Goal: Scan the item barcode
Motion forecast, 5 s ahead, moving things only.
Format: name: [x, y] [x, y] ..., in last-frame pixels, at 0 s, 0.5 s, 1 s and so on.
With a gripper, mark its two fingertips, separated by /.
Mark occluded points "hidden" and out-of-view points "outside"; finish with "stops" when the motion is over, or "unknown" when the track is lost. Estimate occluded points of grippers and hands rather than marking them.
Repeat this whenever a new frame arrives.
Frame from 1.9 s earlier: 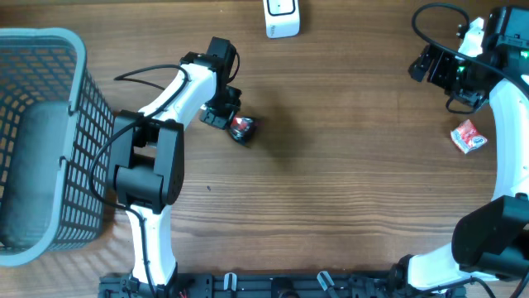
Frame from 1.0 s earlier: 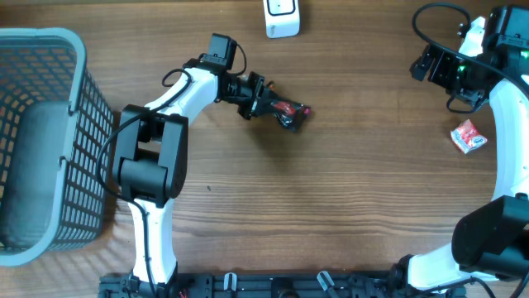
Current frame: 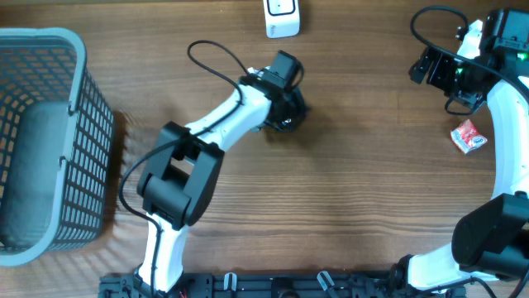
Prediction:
black and red snack packet: [282, 108] [282, 108] [282, 108] [282, 108] [282, 108] [282, 108] [282, 108] [281, 110] [274, 112] [259, 117] [253, 119]
robot's left gripper: [261, 119]/[295, 106] [252, 114]/[284, 96] [218, 61]/[255, 37] [177, 49]/[219, 17] [256, 71]/[294, 54] [257, 98]/[288, 75] [267, 110]/[296, 87] [268, 121]/[296, 98] [256, 141]/[285, 121] [234, 135]/[268, 124] [228, 114]/[263, 122]
robot's right gripper: [411, 71]/[448, 88] [411, 72]/[447, 90] [369, 85]/[406, 92] [345, 98]/[383, 96] [390, 73]/[429, 81] [388, 73]/[427, 84] [385, 74]/[423, 86] [384, 76]/[422, 89] stops

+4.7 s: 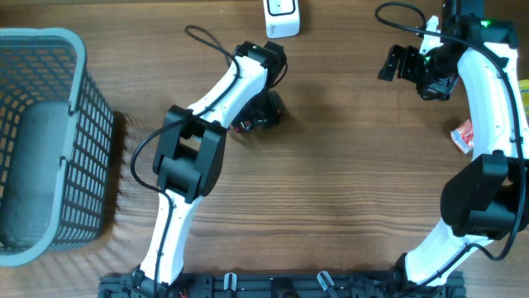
robot's left gripper: [226, 128]/[262, 127] [231, 112]/[265, 125] [239, 120]/[266, 142] [249, 121]/[278, 143] [254, 98]/[286, 120] [242, 79]/[276, 97] [246, 85]/[279, 102] [249, 95]/[283, 106] [248, 106]/[282, 113] [254, 105]/[272, 110] [261, 107]/[268, 108]

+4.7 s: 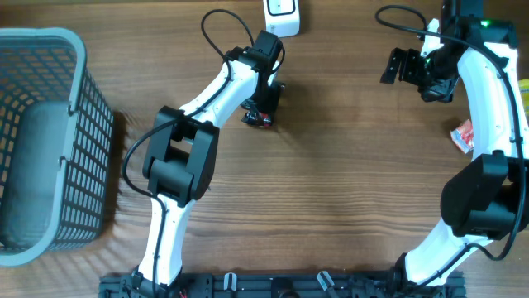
black and red snack packet: [260, 112] [264, 118] [279, 124] [287, 126] [286, 126] [284, 128] [282, 130] [282, 131] [278, 135] [273, 139] [269, 140]
robot's left gripper: [259, 106]/[267, 108] [263, 110]/[270, 111] [278, 120]/[281, 120] [270, 119]/[281, 114] [268, 129]/[304, 124] [254, 127]/[288, 117] [255, 137]/[289, 123] [267, 138]/[301, 126] [266, 135]/[285, 128] [255, 145]/[285, 135] [266, 144]/[280, 139]

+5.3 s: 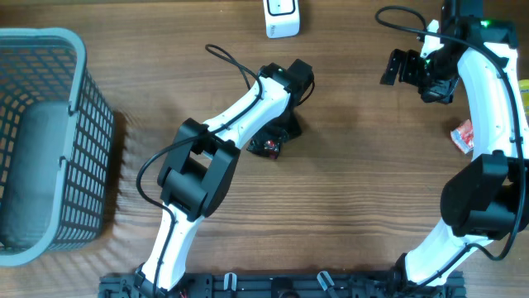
black and red snack packet: [267, 140] [266, 140] [266, 140] [266, 140] [268, 142] [271, 145] [273, 147] [277, 144] [286, 131] [301, 99] [310, 79]
robot's left gripper: [260, 146]/[285, 139] [248, 135]/[285, 140] [260, 124]/[294, 137] [256, 133]/[289, 146] [265, 132]/[285, 138] [267, 136]/[281, 138] [265, 141]/[277, 142] [267, 142]/[279, 142] [279, 123]/[288, 118] [308, 87]/[310, 81] [310, 81]/[312, 75]

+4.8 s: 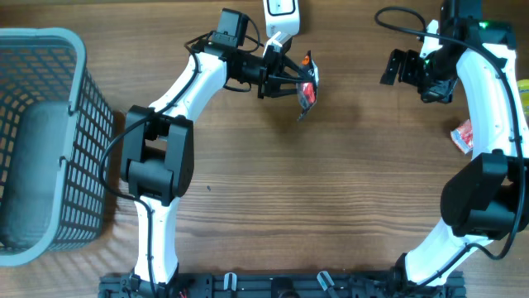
black and red snack packet: [308, 86] [314, 67] [318, 55] [325, 41] [329, 37] [328, 42] [320, 57] [312, 72] stops
robot's left gripper: [309, 86]/[310, 80] [314, 65]/[316, 59] [316, 56]/[318, 49] [321, 41]/[322, 35] [332, 29]/[333, 23] [317, 34]/[318, 27] [316, 32]/[317, 25] [316, 43]/[320, 16] [294, 65]/[313, 40] [254, 88]/[290, 93] [233, 51]/[275, 68]
robot's right gripper: [382, 81]/[420, 94] [384, 77]/[421, 90] [377, 102]/[412, 117] [379, 102]/[413, 118] [382, 104]/[418, 119] [382, 106]/[418, 121] [386, 106]/[421, 122] [387, 106]/[422, 122] [376, 103]/[410, 119] [367, 100]/[399, 118] [340, 78]/[359, 110]

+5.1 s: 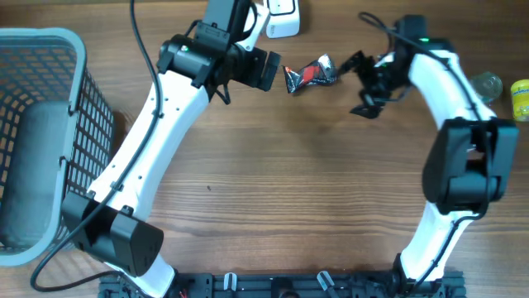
black and red snack packet: [311, 74] [311, 74] [311, 74] [310, 75] [308, 77] [306, 79] [305, 79] [298, 74] [289, 69] stops
robot's left gripper: [229, 51]/[271, 67] [195, 54]/[239, 64] [184, 53]/[231, 64] [183, 60]/[230, 71] [182, 62]/[230, 73] [182, 63]/[230, 73] [182, 62]/[230, 72] [183, 60]/[230, 70] [183, 61]/[231, 69] [183, 61]/[230, 69] [172, 60]/[222, 64]
robot's right gripper: [330, 78]/[349, 110] [311, 62]/[326, 97] [309, 61]/[320, 94] [308, 57]/[315, 92] [298, 67]/[303, 89] [299, 80]/[304, 90] [300, 77]/[306, 84] [304, 74]/[313, 77] [285, 45]/[296, 46] [284, 52]/[319, 58] [281, 44]/[315, 55]

